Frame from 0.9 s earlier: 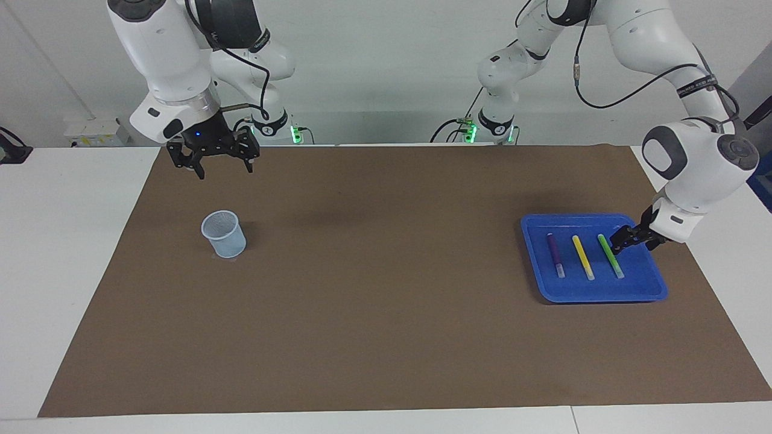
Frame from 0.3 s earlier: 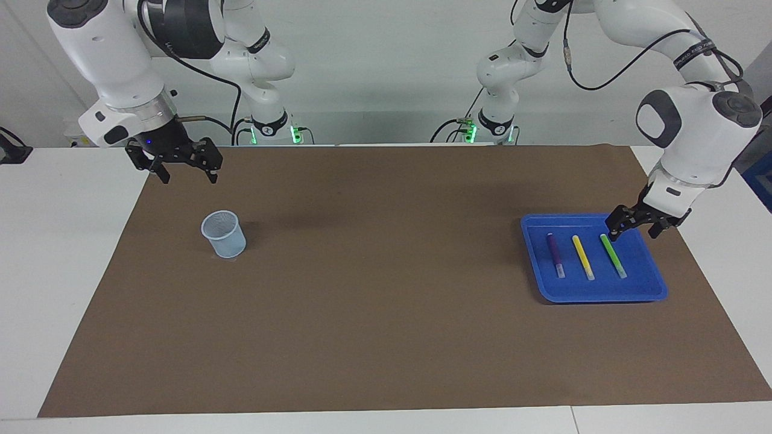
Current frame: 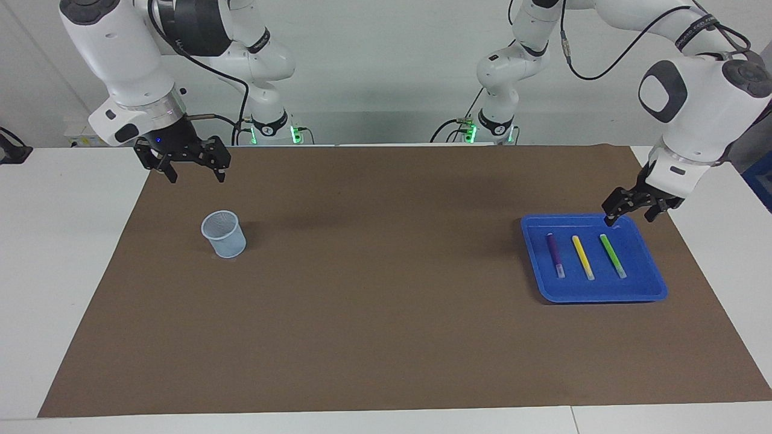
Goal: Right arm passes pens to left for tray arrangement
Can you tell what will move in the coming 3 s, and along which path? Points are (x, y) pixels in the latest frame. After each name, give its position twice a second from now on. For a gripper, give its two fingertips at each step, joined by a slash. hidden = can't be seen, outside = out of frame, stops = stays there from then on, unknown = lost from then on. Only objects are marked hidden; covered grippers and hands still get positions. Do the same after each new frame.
robot's left gripper: (609, 218)/(647, 213) (604, 175)/(643, 170) (612, 153)/(649, 148) (594, 167)/(631, 163) (590, 166)/(628, 163) (581, 156)/(619, 153) (581, 154)/(618, 151)
robot's right gripper: (177, 180)/(221, 179) (167, 178)/(210, 180) (168, 178)/(211, 180) (162, 178)/(205, 180) stops

